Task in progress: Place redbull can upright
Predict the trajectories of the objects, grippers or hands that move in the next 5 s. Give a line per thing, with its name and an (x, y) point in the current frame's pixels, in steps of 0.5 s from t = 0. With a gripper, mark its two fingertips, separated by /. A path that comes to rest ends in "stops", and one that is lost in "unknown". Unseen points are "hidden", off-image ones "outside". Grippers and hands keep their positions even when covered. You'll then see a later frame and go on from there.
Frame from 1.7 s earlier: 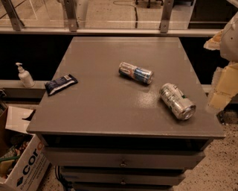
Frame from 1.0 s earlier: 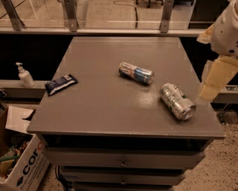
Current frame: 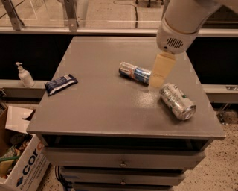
blue and silver Red Bull can: (136, 73) (136, 73) (136, 73) (136, 73) (136, 73) (136, 73) (136, 72) (134, 69) (130, 66) (126, 64) (128, 63)
robot gripper with yellow fingers: (154, 90)/(164, 42) (140, 90)/(152, 46) (127, 90)/(140, 50) (119, 89)/(133, 53) (122, 87)/(135, 56) (127, 83)/(136, 64) (129, 80)/(136, 67) (128, 77)/(135, 65) (124, 74)/(131, 62) (119, 71)/(127, 60) (120, 69)/(128, 59)

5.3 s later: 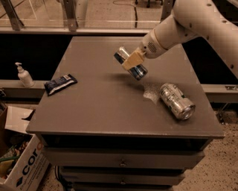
blue and silver Red Bull can: (131, 63) (141, 58) (150, 49) (151, 48) (157, 46) (164, 44) (168, 46) (168, 47) (165, 48) (165, 51) (168, 53)
robot gripper with yellow fingers: (123, 69)/(130, 59) (133, 61)/(140, 52) (142, 51)/(148, 43) (144, 50)/(149, 42) (150, 48)/(155, 40) (157, 47)/(161, 39) (162, 49)/(165, 41) (161, 50)/(165, 41) (158, 52)/(163, 43) (159, 54)/(163, 46) (162, 57)/(166, 48)

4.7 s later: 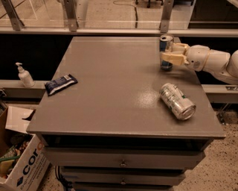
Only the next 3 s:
blue and silver Red Bull can: (166, 53) (170, 53) stops
robot gripper with yellow fingers: (160, 56)/(164, 47) (162, 57)/(167, 48) (163, 57)/(168, 49) (162, 59)/(168, 49) (164, 63)/(175, 45) (171, 66)/(186, 39) (184, 62)/(197, 34)

